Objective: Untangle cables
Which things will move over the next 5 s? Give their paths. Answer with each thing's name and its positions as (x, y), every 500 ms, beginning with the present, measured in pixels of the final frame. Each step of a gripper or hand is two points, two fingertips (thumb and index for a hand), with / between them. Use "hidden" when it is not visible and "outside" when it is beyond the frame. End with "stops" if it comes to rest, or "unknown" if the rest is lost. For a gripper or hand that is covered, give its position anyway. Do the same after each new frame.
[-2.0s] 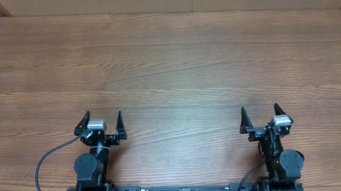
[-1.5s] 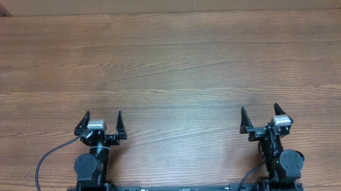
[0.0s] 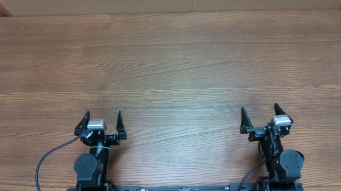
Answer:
black cable with large USB plug: hidden hidden hidden hidden hidden hidden hidden hidden hidden (161, 131) (173, 130)
black cable with silver plugs: hidden hidden hidden hidden hidden hidden hidden hidden hidden (161, 132) (175, 131)
thin black cable with small plug: hidden hidden hidden hidden hidden hidden hidden hidden hidden (161, 131) (174, 130)
human hand: outside outside outside outside outside outside outside outside outside (173, 135)/(185, 131) (184, 131)/(195, 128)

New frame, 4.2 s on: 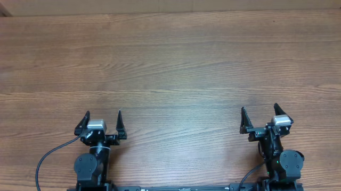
black cable with large USB plug: hidden (161, 131) (182, 129) (184, 121) (179, 99) stops
black cable with silver plugs: hidden (161, 132) (183, 130) (186, 121) (182, 99) stops
thin black cable with small plug: hidden (161, 131) (182, 129) (185, 120) (180, 98) stops
human hand: outside (173, 135)/(185, 131) (192, 128)/(202, 125) (189, 112)/(210, 121) (181, 103)/(202, 103) (174, 95)/(194, 103) outside outside outside outside outside

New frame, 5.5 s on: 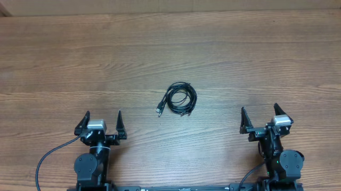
robot's left gripper: (90, 112)/(118, 111) (90, 112)/(118, 111) (90, 112)/(118, 111) (90, 112)/(118, 111) (90, 112)/(118, 111) (90, 112)/(118, 111) (90, 112)/(118, 111) (117, 106)/(142, 121) (111, 100)/(138, 120) (120, 97)/(143, 100) (127, 112)/(151, 104)
robot's right gripper: (245, 109)/(275, 105) (245, 109)/(275, 105) (245, 109)/(275, 105) (245, 109)/(275, 105) (245, 109)/(275, 105) (245, 109)/(275, 105) (245, 109)/(275, 105) (232, 115)/(257, 105) (226, 136)/(245, 110) (232, 125)/(250, 114) (216, 111)/(229, 113)

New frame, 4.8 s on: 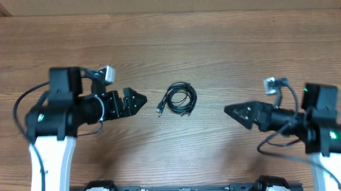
black cable with large USB plug: (179, 99) (179, 99) (179, 99) (179, 99) (177, 99) (176, 97) (175, 95) (170, 79) (174, 102) stops
black cable with silver plugs: (182, 99) (182, 99) (182, 99) (181, 99) (179, 99) (178, 98) (176, 98) (175, 84) (180, 108) stops
thin black cable with small plug: (180, 98) (180, 98) (180, 98) (179, 98) (178, 97) (177, 96) (176, 95) (173, 79) (176, 98) stops
robot's left gripper: (124, 106)/(146, 99) (135, 113)/(159, 106) (135, 119)/(159, 112) (136, 120)/(159, 112) (136, 120)/(159, 112) (136, 120)/(159, 112) (136, 122)/(159, 111) (136, 122)/(159, 111) (136, 122)/(159, 110) (137, 120)/(159, 108) (135, 91)/(157, 81)
robot's right gripper: (225, 112)/(238, 111) (199, 110)/(215, 112) (195, 87)/(205, 90) (198, 85)/(207, 88) (193, 96)/(200, 97) (197, 98)/(197, 98) (178, 82)/(178, 82) (172, 60)/(172, 60) (202, 62)/(202, 62) (189, 65)/(219, 67) (191, 69)/(221, 71)

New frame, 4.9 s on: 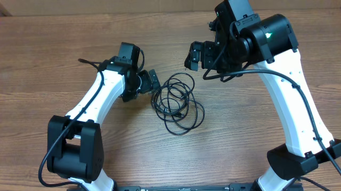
black cable with large USB plug: (173, 102) (173, 102) (173, 102) (173, 102) (173, 102) (173, 101) (175, 99) (177, 89) (180, 81) (176, 67) (169, 51)
black cable with silver plugs: (180, 108) (180, 108) (180, 108) (180, 108) (180, 108) (181, 107) (182, 104) (185, 97) (186, 91) (191, 94) (198, 99)
thin black cable with small plug: (176, 97) (176, 97) (176, 97) (176, 97) (176, 97) (176, 96) (178, 94) (180, 88) (179, 83) (186, 82) (196, 82)
robot's left gripper: (135, 95)/(157, 84) (144, 92)/(167, 87) (144, 98)/(161, 96) (146, 97)/(159, 95) (149, 96)/(156, 95) (150, 97)/(156, 96) (156, 98)/(156, 98) (174, 64)/(174, 64) (179, 53)/(180, 53) (183, 40)/(183, 40) (143, 33)/(143, 33)
robot's right gripper: (191, 69)/(221, 71) (191, 68)/(221, 70) (191, 68)/(221, 70) (191, 68)/(221, 70) (191, 68)/(221, 70) (191, 69)/(221, 71) (193, 73)/(223, 75) (195, 72)/(226, 74) (191, 66)/(221, 68) (197, 72)/(227, 75) (232, 70)/(263, 78)

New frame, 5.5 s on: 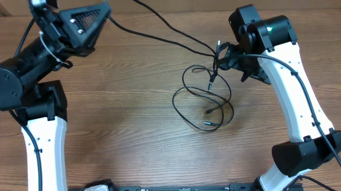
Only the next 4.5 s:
black cable with large USB plug: (163, 34) (152, 42) (141, 49) (139, 66) (136, 53) (123, 45) (136, 46) (141, 63) (168, 81) (170, 80)
thin black cable with small plug: (206, 82) (190, 89) (174, 97) (162, 101) (162, 101) (162, 98) (159, 95) stops
robot's left gripper: (102, 4)/(102, 4) (81, 7)/(81, 7) (91, 3)/(91, 3) (119, 12)/(118, 12) outside outside outside (134, 9)/(134, 9) (162, 31)/(162, 31) (173, 39)/(173, 39)
robot's right gripper: (236, 70)/(267, 78) (250, 82)/(279, 91) (205, 82)/(228, 88) (182, 89)/(201, 90) (163, 94)/(183, 91) (163, 91)/(182, 87) (160, 91)/(182, 89) (192, 79)/(218, 74) (181, 81)/(204, 69) (178, 74)/(197, 61)

